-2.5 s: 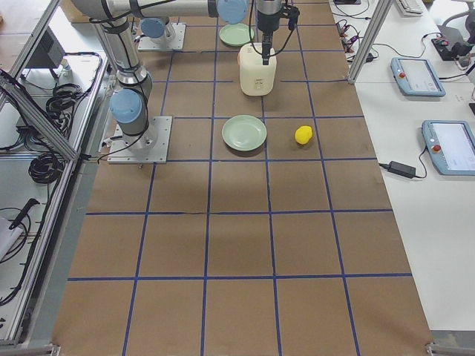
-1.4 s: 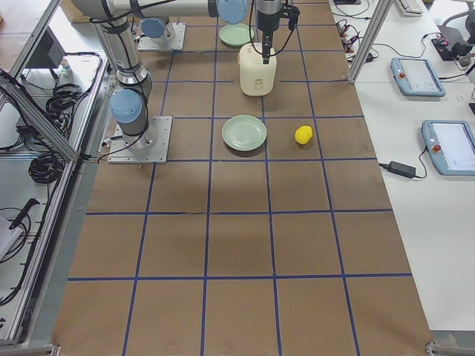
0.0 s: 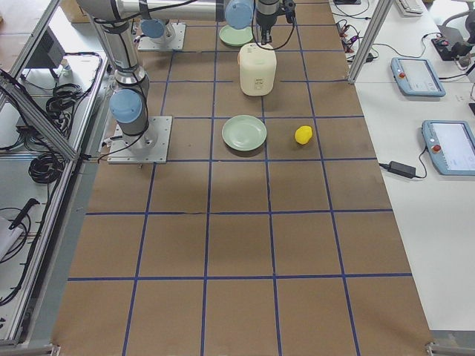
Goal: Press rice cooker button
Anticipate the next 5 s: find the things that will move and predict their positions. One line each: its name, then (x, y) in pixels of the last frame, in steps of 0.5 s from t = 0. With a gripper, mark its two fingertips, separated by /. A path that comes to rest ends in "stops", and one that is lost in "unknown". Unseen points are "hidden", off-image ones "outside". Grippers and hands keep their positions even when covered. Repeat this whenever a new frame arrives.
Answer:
robot gripper: (265, 44)/(267, 43) (268, 48)/(270, 47) (270, 51)/(272, 51) (267, 54)/(270, 54) (265, 57)/(267, 57) (263, 59)/(265, 59) (262, 60)/(264, 60) (262, 62)/(265, 62) stops

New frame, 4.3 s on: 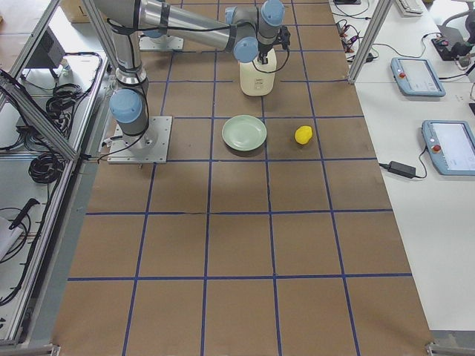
cream rice cooker: (258, 70) (258, 70) (258, 70) (258, 69) (257, 67) (257, 63) (257, 58) stops
robot gripper: (263, 64)/(265, 64) (263, 64)/(265, 64) (262, 66)/(264, 66) (263, 63)/(265, 63) (265, 59)/(267, 58) (268, 53)/(269, 51) (271, 47)/(271, 44) (271, 49)/(271, 45) (271, 51)/(271, 46) (271, 53)/(271, 49) (268, 58)/(268, 53)

